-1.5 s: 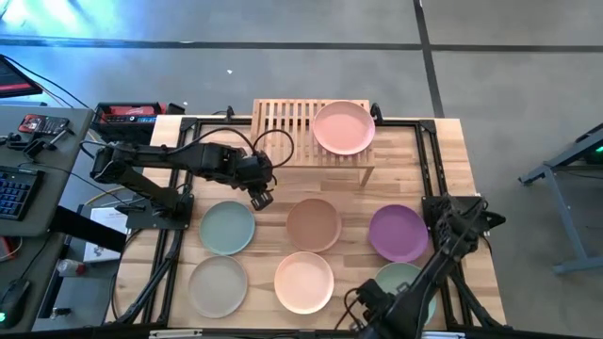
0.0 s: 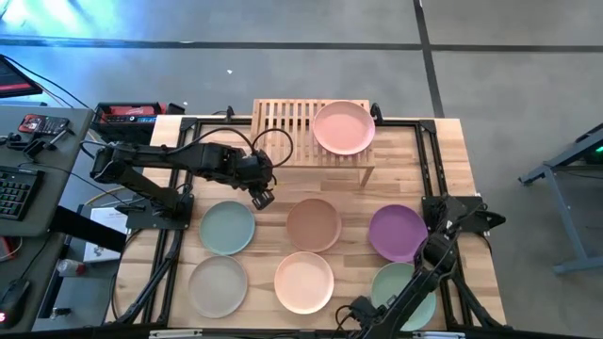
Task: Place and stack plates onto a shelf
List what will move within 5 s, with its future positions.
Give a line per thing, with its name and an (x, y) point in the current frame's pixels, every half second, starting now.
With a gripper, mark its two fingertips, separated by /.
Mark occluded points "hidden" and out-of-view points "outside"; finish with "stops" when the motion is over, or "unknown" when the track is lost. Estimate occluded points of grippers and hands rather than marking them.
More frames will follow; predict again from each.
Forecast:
green plate: (403, 296) (400, 293) (398, 291) (381, 269) (358, 227) (349, 159) (343, 129) (337, 125) stops
robot's right gripper: (379, 321)/(384, 316) (384, 321)/(384, 321) (382, 320)/(382, 320) (368, 301)/(368, 301) (344, 255)/(344, 255) (337, 188)/(337, 188) (342, 144)/(342, 144) (344, 143)/(344, 143) (344, 140)/(344, 140) (341, 144)/(341, 144) (341, 145)/(341, 145)

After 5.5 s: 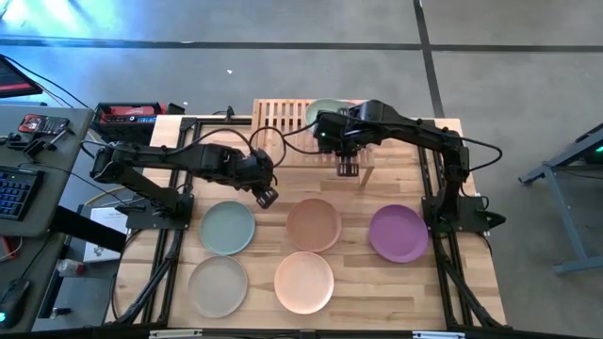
green plate: (333, 122) (335, 117) (372, 103) (360, 113) (345, 124) stops
robot's right gripper: (340, 148)/(340, 148) (344, 142)/(344, 142) (373, 132)/(373, 132) (366, 144)/(366, 144) (355, 148)/(355, 148) (354, 150)/(354, 150) (355, 155)/(354, 148) (357, 170)/(359, 164) (366, 215)/(371, 210) (369, 241)/(375, 237) (370, 245)/(375, 242)

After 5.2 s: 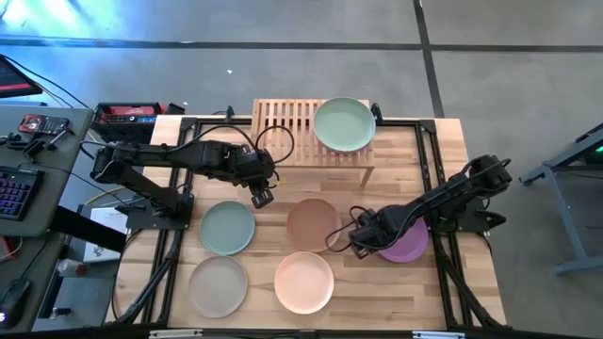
purple plate: (399, 233) (399, 229) (402, 226) (411, 214) (408, 182) (420, 136) (402, 98) (373, 91) (352, 105) (348, 112) (344, 119)
robot's right gripper: (370, 245)/(376, 242) (373, 242)/(374, 242) (377, 237)/(377, 237) (387, 221)/(387, 221) (384, 189)/(384, 189) (400, 147)/(400, 147) (386, 118)/(386, 118) (369, 114)/(369, 114) (355, 137)/(355, 137) (355, 145)/(355, 145) (354, 147)/(354, 147)

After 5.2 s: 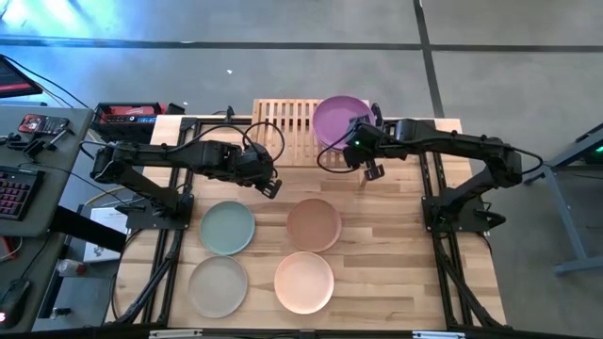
teal plate: (227, 228) (227, 228) (227, 228) (227, 228) (227, 228) (227, 228) (227, 228) (227, 228) (227, 225) (228, 221) (209, 210)
robot's left gripper: (264, 175)/(269, 178) (264, 175)/(269, 178) (264, 175)/(269, 178) (264, 185)/(270, 188) (266, 211)/(272, 213) (251, 225)/(257, 227) (244, 229)/(249, 232) (252, 230)/(258, 232) (250, 232)/(255, 234) (251, 232)/(251, 232) (235, 217)/(235, 217)
robot's right gripper: (353, 148)/(353, 148) (353, 148)/(353, 148) (357, 151)/(356, 147) (355, 150)/(354, 143) (355, 134)/(357, 127) (356, 134)/(357, 127) (356, 136)/(357, 129) stops

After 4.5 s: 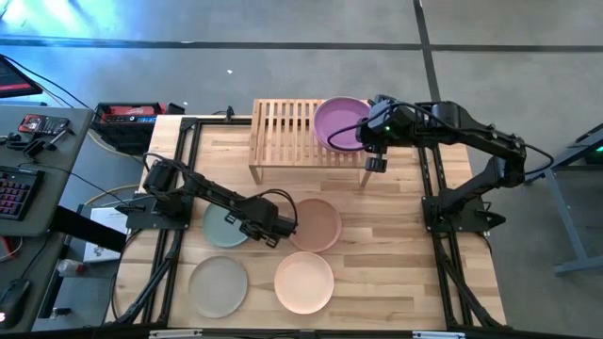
teal plate: (228, 221) (209, 210) (215, 171) (238, 144) (262, 116) (277, 113) (281, 127) stops
robot's left gripper: (251, 232)/(251, 232) (235, 217)/(235, 217) (237, 180)/(237, 180) (248, 143)/(248, 143) (258, 129)/(258, 129) (266, 139)/(266, 139) (263, 150)/(263, 151) (264, 150)/(264, 150) (264, 147)/(263, 150) (262, 142)/(261, 146) (250, 160)/(249, 165)
robot's right gripper: (357, 139)/(358, 131) (358, 139)/(359, 132) (358, 139)/(359, 132) (357, 139)/(360, 132) (357, 139)/(360, 133) (357, 138)/(361, 134) (350, 142)/(355, 138) (347, 151)/(352, 146) (347, 154)/(351, 149) (347, 154)/(351, 149) (344, 176)/(348, 172)

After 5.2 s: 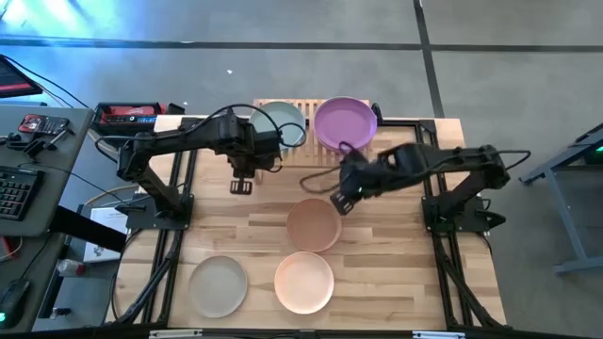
brown plate: (314, 225) (314, 225) (314, 225) (314, 225) (314, 225) (314, 225) (314, 235) (312, 233) (304, 226) (305, 197) (306, 148)
robot's left gripper: (249, 167)/(249, 171) (238, 173)/(238, 177) (221, 182)/(222, 186) (220, 190)/(221, 194) (222, 193)/(223, 197) (222, 193)/(223, 197) (225, 193)/(226, 197) stops
robot's right gripper: (341, 192)/(346, 188) (333, 221)/(339, 218) (333, 229)/(338, 226) (340, 227)/(345, 224) (338, 229)/(343, 226) (336, 227)/(341, 225) (338, 227)/(338, 227) (335, 219)/(335, 219) (330, 210)/(330, 210) (331, 183)/(331, 183) (335, 129)/(335, 129)

